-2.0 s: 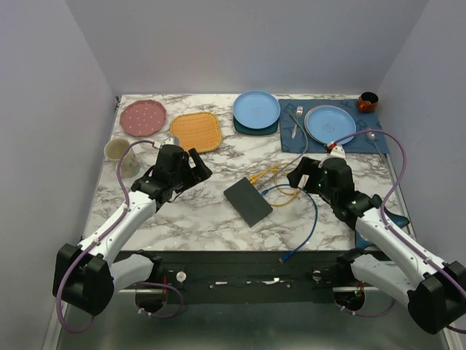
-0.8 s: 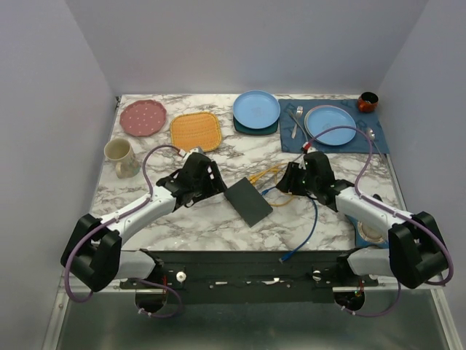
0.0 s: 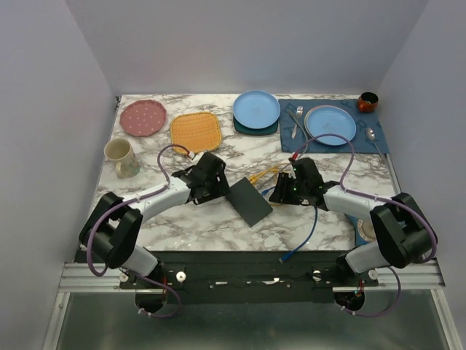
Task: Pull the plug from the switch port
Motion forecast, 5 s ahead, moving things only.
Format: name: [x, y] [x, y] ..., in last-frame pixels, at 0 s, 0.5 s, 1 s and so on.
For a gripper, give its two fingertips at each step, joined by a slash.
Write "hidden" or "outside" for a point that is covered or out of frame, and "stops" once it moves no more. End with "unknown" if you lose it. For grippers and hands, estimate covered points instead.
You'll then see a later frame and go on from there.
black network switch: [248, 202] [246, 203] [241, 201] [234, 192] [231, 187] [233, 185] [237, 178] [242, 172] [249, 163] stops
blue ethernet cable: [315, 209] [315, 210] [315, 210] [311, 209] [309, 209] [309, 210] [309, 211] [309, 211] [302, 213] stops
yellow ethernet cable: [279, 184] [278, 185] [277, 192] [275, 192] [275, 192] [273, 194] [268, 198] [264, 202] [249, 198] stops
grey ethernet cable: [300, 157] [299, 157] [301, 162] [301, 164] [301, 166] [303, 170] [307, 183] [311, 195] [290, 225] stops
robot's left gripper: [212, 198]/[228, 192] [223, 213]/[223, 213] [228, 213]/[228, 213] [217, 185]/[217, 185] [219, 181]/[219, 181] [231, 216]/[231, 216] [240, 214]/[240, 214] [236, 201]/[236, 201] [230, 179]/[230, 179] [219, 173]/[219, 173] [221, 202]/[238, 200]
robot's right gripper: [270, 199]/[280, 200] [265, 202]/[271, 203] [257, 206]/[260, 206] [243, 199]/[247, 199] [252, 160]/[257, 161] [260, 155]/[264, 156] [266, 172]/[269, 173] [273, 187]/[276, 188] [267, 195]/[270, 196] [267, 178]/[275, 181] [267, 177]/[276, 180]

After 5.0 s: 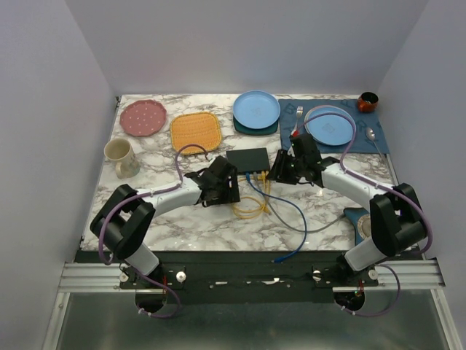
grey ethernet cable: [289, 225] [283, 230] [276, 234] [271, 238] stops
robot's left gripper: [221, 202]/[238, 200] [224, 203]/[224, 203] [215, 205]/[215, 205] [224, 204]/[224, 204] [224, 203]/[224, 203] [216, 210]/[236, 208] [220, 173]/[233, 169] [229, 171]/[229, 171] [229, 161]/[229, 161] [218, 164]/[218, 163] [217, 183]/[217, 183]
robot's right gripper: [267, 177]/[276, 180] [268, 178]/[277, 181] [267, 174]/[276, 176] [266, 174]/[275, 176] [265, 175]/[275, 177] [266, 178]/[276, 180] [268, 185]/[275, 188] [265, 180]/[268, 182] [261, 176]/[263, 178] [261, 175]/[263, 177] [265, 182]/[267, 183]

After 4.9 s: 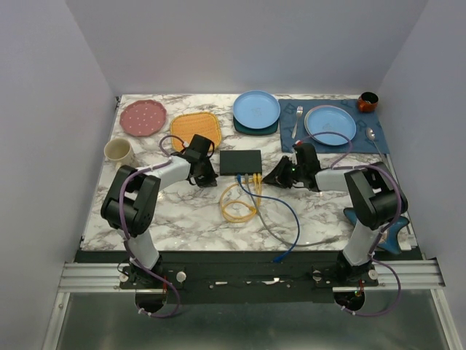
blue ethernet cable: [292, 211] [289, 211] [279, 211] [276, 211] [274, 212] [273, 212] [272, 212] [270, 213] [268, 213] stops
grey ethernet cable: [273, 234] [269, 235] [263, 236] stops
robot's left gripper: [216, 184]/[216, 184] [222, 173]/[222, 173] [219, 170]/[220, 170] [219, 174]/[233, 163] [231, 168]/[238, 158] [220, 166]/[235, 154] [205, 168]/[215, 155] [230, 163]/[235, 152] [230, 162]/[242, 151] [235, 168]/[244, 159] [237, 174]/[242, 167]
robot's right gripper: [264, 180]/[266, 182] [259, 188]/[260, 189] [266, 186]/[268, 187] [265, 143]/[266, 143] [256, 156]/[256, 156] [256, 154]/[256, 154] [253, 137]/[270, 142] [256, 136]/[272, 144] [264, 135]/[279, 144] [257, 143]/[259, 144] [253, 158]/[253, 158]

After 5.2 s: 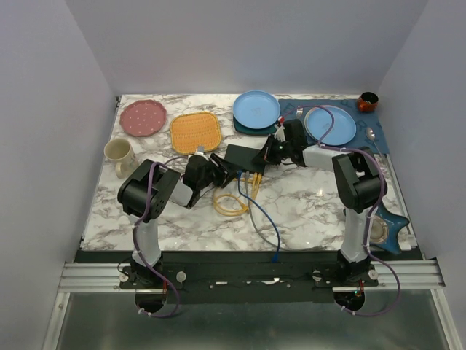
robot's left gripper: [237, 173]/[241, 166] [236, 173]/[239, 167] [238, 174]/[241, 168] [238, 173]/[241, 168] [239, 173]/[240, 170] [240, 172]/[240, 171] [241, 171]/[241, 171] [240, 172]/[240, 172] [240, 173]/[240, 172] [240, 180]/[240, 180] [238, 157]/[238, 157]
robot's right gripper: [253, 161]/[253, 161] [252, 161]/[252, 161] [252, 161]/[252, 161] [252, 161]/[252, 161] [252, 161]/[252, 161] [252, 161]/[252, 161] [253, 161]/[253, 161] [250, 173]/[250, 173] [246, 172]/[246, 172] [245, 173]/[245, 173] [250, 149]/[262, 152]

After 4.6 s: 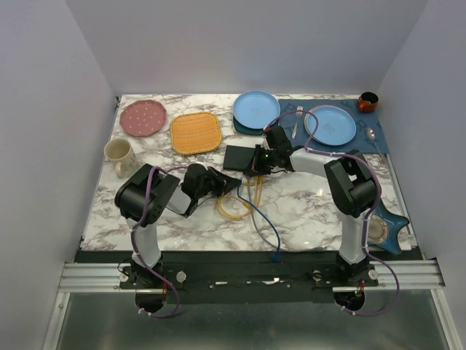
blue ethernet cable: [266, 217] [258, 211] [250, 205] [251, 206] [259, 185] [291, 157] [323, 178] [312, 198] stops
robot's left gripper: [240, 180]/[240, 180] [233, 150]/[233, 150] [221, 151]/[221, 151] [220, 154]/[220, 154] [211, 157]/[222, 152] [196, 163]/[211, 154] [199, 179]/[212, 170] [200, 182]/[212, 172] [219, 183]/[230, 177] [237, 184]/[244, 179] [240, 173]/[246, 167]
robot's right gripper: [246, 172]/[246, 172] [253, 147]/[267, 149] [250, 197]/[260, 193] [242, 207]/[248, 200] [249, 200]/[249, 200] [289, 134]/[289, 134] [338, 167]/[338, 167] [318, 155]/[338, 171] [266, 148]/[268, 149] [249, 154]/[250, 155] [246, 159]/[247, 160]

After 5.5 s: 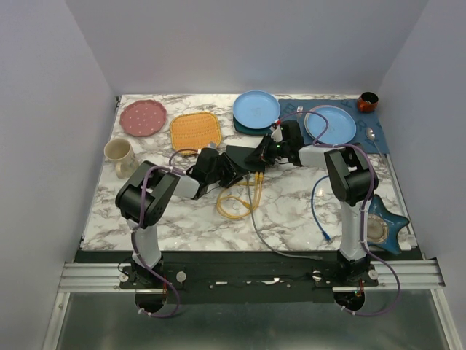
robot's left gripper: [241, 178]/[247, 172] [246, 175]/[250, 169] stops
robot's right gripper: [246, 161]/[247, 162] [246, 161]/[247, 162] [246, 161]/[246, 162] [246, 161]/[246, 162] [246, 161]/[246, 162] [246, 161]/[246, 162] [258, 158]/[258, 159] [259, 174]/[260, 174] [258, 176]/[259, 176] [257, 174]/[257, 174] [251, 173]/[252, 173]

